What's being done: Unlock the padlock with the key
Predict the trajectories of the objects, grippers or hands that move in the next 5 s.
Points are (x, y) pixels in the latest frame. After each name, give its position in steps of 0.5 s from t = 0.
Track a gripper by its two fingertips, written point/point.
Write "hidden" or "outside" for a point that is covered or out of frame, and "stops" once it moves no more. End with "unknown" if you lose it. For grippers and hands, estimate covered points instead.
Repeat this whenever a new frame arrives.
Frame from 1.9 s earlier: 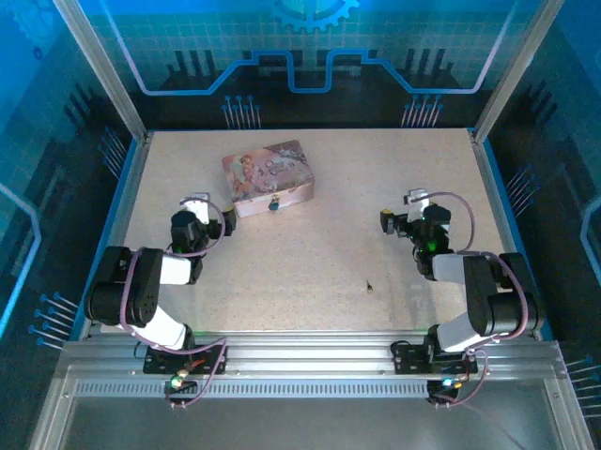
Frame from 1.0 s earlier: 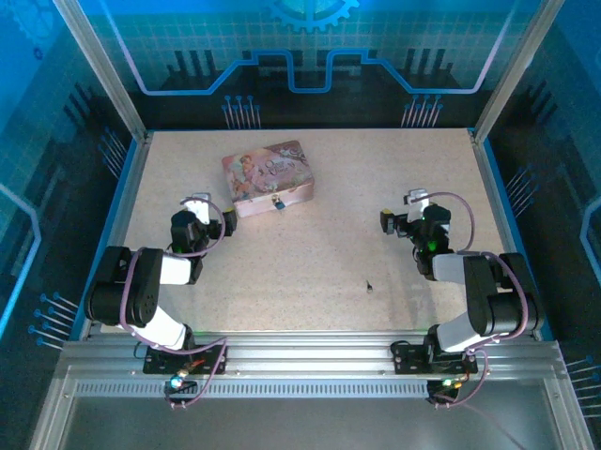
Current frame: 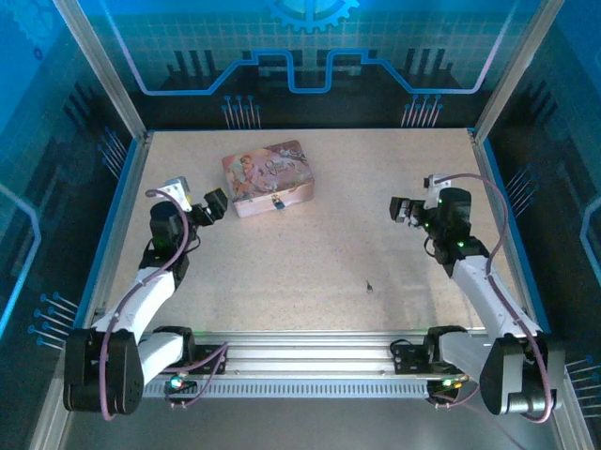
small metal key: (369, 286) (369, 286) hidden hidden hidden hidden hidden hidden (359, 272) (337, 247) (315, 241)
robot's left gripper: (189, 197)/(218, 190) (231, 220)/(254, 210) (265, 232)/(285, 222) (272, 233)/(291, 223) (272, 232)/(292, 223) (272, 232)/(291, 222) (271, 230)/(290, 220) (269, 232)/(288, 223) (275, 235)/(291, 223) (301, 247)/(307, 223) (318, 253)/(316, 229)
robot's right gripper: (398, 199)/(430, 201) (377, 232)/(404, 238) (365, 276)/(383, 280) (366, 287)/(378, 290) (367, 288)/(376, 291) (366, 289)/(373, 291) (368, 290)/(373, 291) (368, 287)/(369, 287) (360, 269)/(360, 269) (338, 246)/(339, 245) (316, 239)/(317, 239)

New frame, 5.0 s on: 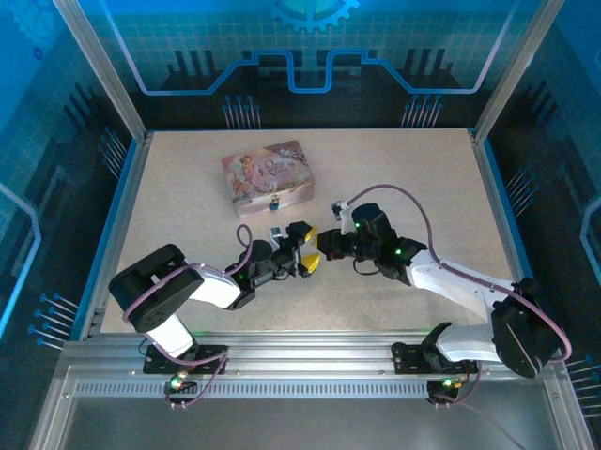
small metal key: (315, 241) (313, 243) (311, 246) (311, 248) (312, 248) (312, 248) (312, 246) (313, 235) (316, 222) stops
robot's left gripper: (318, 253)/(316, 229) (313, 247)/(310, 234) (312, 247)/(310, 237) (312, 245)/(311, 239) (312, 243)/(311, 241) (312, 244)/(311, 242) (312, 240)/(312, 240) (312, 228)/(312, 227) (316, 212)/(316, 212) stops
robot's right gripper: (316, 239)/(316, 239) (314, 240)/(314, 240) (312, 243)/(313, 243) (313, 245)/(314, 245) (315, 247)/(316, 246) (317, 246)/(318, 246) (319, 246)/(322, 246) (328, 234)/(336, 233) (328, 225)/(334, 223) (318, 227)/(323, 225) (316, 229)/(319, 228)

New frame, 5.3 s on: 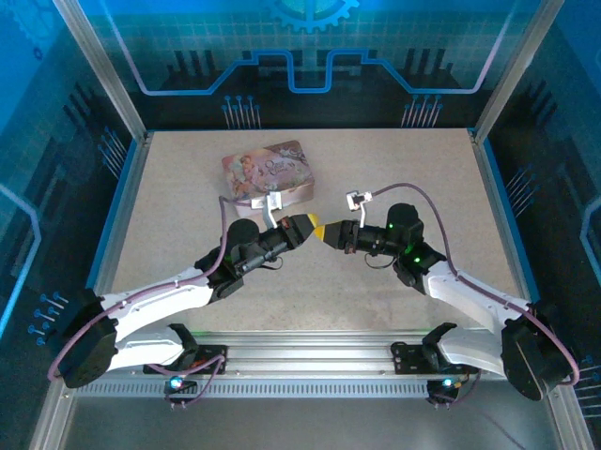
small metal key: (316, 225) (316, 227) (323, 235) (331, 244) (334, 247) (337, 249) (340, 249) (346, 247) (355, 246) (362, 245) (368, 244)
pink illustrated tin box: (269, 178) (269, 178) (269, 178) (269, 178) (269, 178) (269, 178) (269, 178) (269, 178) (276, 186) (287, 195) (298, 204)
robot's left gripper: (316, 218)/(317, 217) (315, 219)/(315, 219) (298, 217)/(306, 214) (277, 196)/(306, 194) (282, 182)/(313, 187) (291, 176)/(320, 182) (296, 175)/(324, 182) (296, 177)/(324, 184) (301, 192)/(330, 202) (309, 211)/(337, 223) (322, 227)/(351, 240)
robot's right gripper: (316, 229)/(317, 229) (317, 231)/(317, 231) (324, 238)/(324, 238) (333, 247)/(333, 247) (336, 250)/(336, 250) (338, 252)/(338, 252) (341, 252)/(341, 252) (347, 250)/(347, 250) (357, 249)/(358, 249) (366, 250)/(367, 250) (374, 248)/(374, 248)

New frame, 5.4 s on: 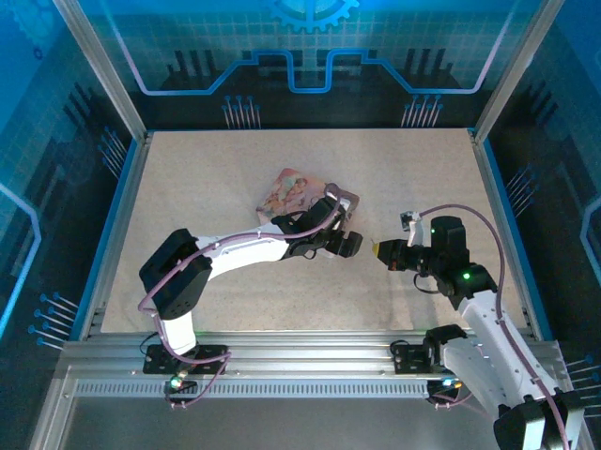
small metal key: (374, 244) (372, 244) (367, 244) (354, 243) (340, 237) (327, 230) (320, 227) stops
robot's left gripper: (325, 228)/(354, 241) (322, 222)/(352, 233) (283, 223)/(313, 230) (263, 233)/(291, 237) (270, 239)/(295, 243) (275, 241)/(299, 245) (277, 243)/(300, 247) (282, 239)/(303, 243) (288, 238)/(304, 242) (292, 239)/(304, 242) (294, 239)/(305, 243)
robot's right gripper: (375, 247)/(376, 247) (375, 248)/(375, 248) (371, 246)/(371, 246) (354, 248)/(354, 248) (334, 238)/(334, 238) (323, 229)/(323, 229) stops

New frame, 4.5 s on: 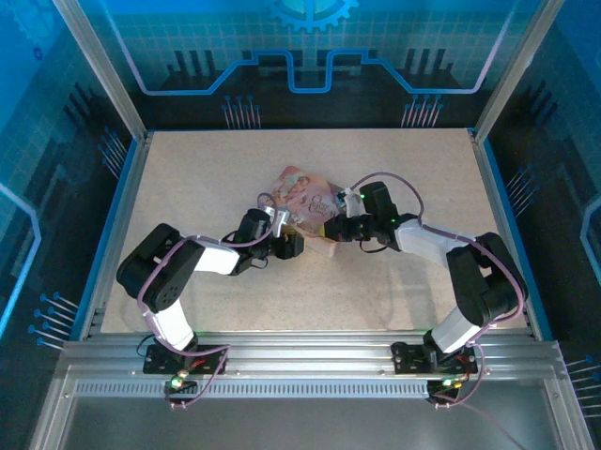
small metal key: (320, 227) (320, 227) (321, 226) (321, 225) (323, 230) (327, 244) (326, 256) (319, 257) (314, 252) stops
robot's left gripper: (292, 239)/(304, 242) (294, 239)/(305, 242) (296, 240)/(305, 243) (296, 242)/(303, 243) (302, 244)/(308, 244) stops
robot's right gripper: (322, 231)/(322, 231) (322, 231)/(322, 231) (322, 231)/(322, 231) (322, 231)/(322, 231) (327, 223)/(327, 223) (334, 238)/(335, 238) (327, 260)/(327, 260) (321, 262)/(321, 261) (314, 256)/(314, 256) stops

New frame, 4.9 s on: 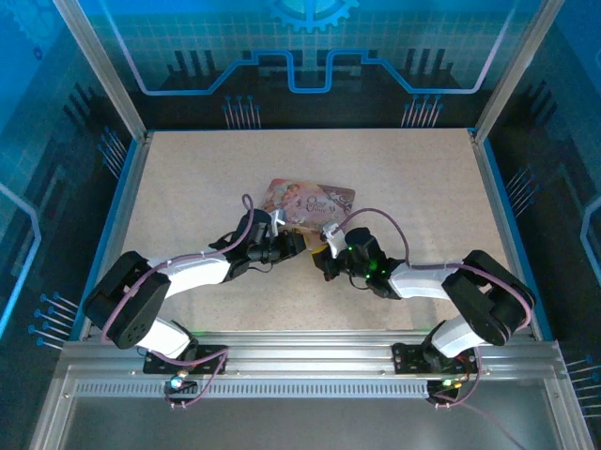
small blue padlock: (300, 239) (300, 239) (300, 239) (300, 237) (300, 237) (300, 236) (301, 236) (303, 241) (304, 246) (303, 251) (301, 254)
robot's left gripper: (302, 247)/(307, 244) (302, 246)/(307, 244) (302, 246)/(307, 244) (302, 245)/(307, 243) (303, 244)/(307, 242) (302, 243)/(307, 240) (302, 244)/(307, 241) (304, 249)/(310, 246) (301, 253)/(311, 247) (288, 254)/(299, 246) (288, 259)/(297, 250)

